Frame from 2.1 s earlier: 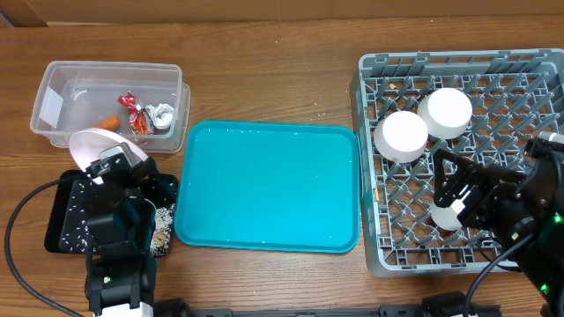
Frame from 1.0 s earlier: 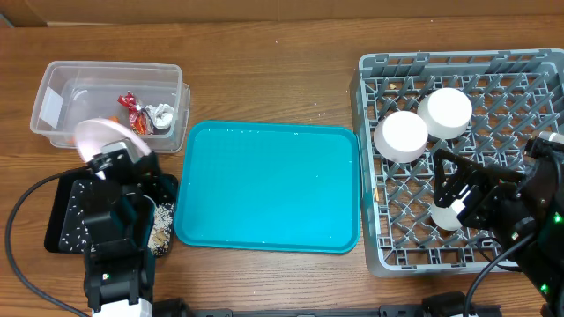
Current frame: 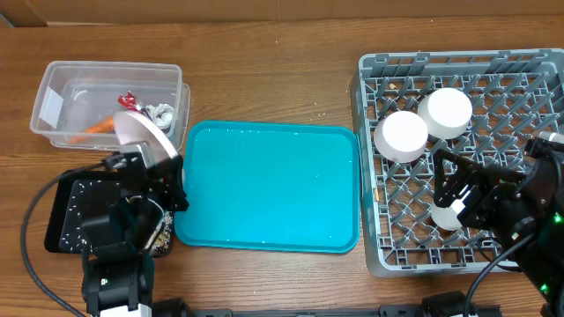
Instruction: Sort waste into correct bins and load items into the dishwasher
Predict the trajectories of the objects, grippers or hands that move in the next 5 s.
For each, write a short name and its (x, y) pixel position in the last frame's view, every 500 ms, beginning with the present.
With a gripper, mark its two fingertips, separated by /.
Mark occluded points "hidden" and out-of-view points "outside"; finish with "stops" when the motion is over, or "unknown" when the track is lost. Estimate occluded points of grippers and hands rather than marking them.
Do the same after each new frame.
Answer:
pale pink plate: (148, 145) (168, 121) (243, 62) (355, 55) (435, 93) (433, 98) (433, 96) (444, 108) (452, 125) (439, 125) (427, 127)
robot's left gripper: (178, 157)/(178, 157) (183, 133)/(183, 133) (235, 69)/(235, 69) (365, 45)/(365, 45) (427, 91)/(427, 91) (434, 92)/(434, 92) (429, 79)/(429, 79) (454, 106)/(454, 106) (455, 116)/(455, 116) (416, 100)/(430, 78) (390, 58)/(392, 46)

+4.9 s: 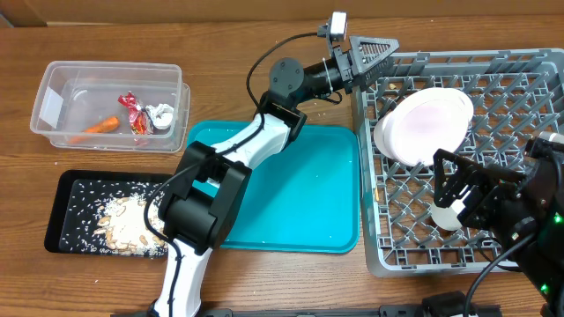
robot's left gripper: (393, 60)/(397, 46) (333, 28)/(333, 25) outside outside (115, 109)/(168, 95) (102, 119)/(158, 105) (113, 117)/(165, 103) (123, 119)/(172, 105) (129, 121)/(176, 108) stops
robot's right gripper: (438, 155)/(489, 168) (438, 155)/(489, 168) (438, 155)/(489, 167) (438, 155)/(489, 167) (438, 155)/(489, 168) (438, 155)/(489, 168) (440, 159)/(491, 173) (474, 151)/(520, 171) (445, 179)/(484, 195) (435, 169)/(470, 181) (432, 170)/(468, 182)

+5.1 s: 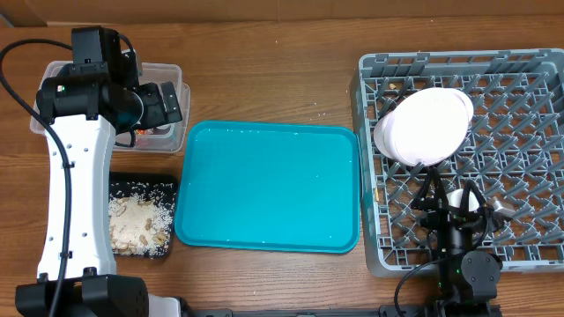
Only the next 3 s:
robot's left gripper: (129, 121)/(176, 108) (146, 115)/(195, 108) (160, 112)/(215, 117) (133, 185)/(181, 176) (148, 199)/(190, 189) stops

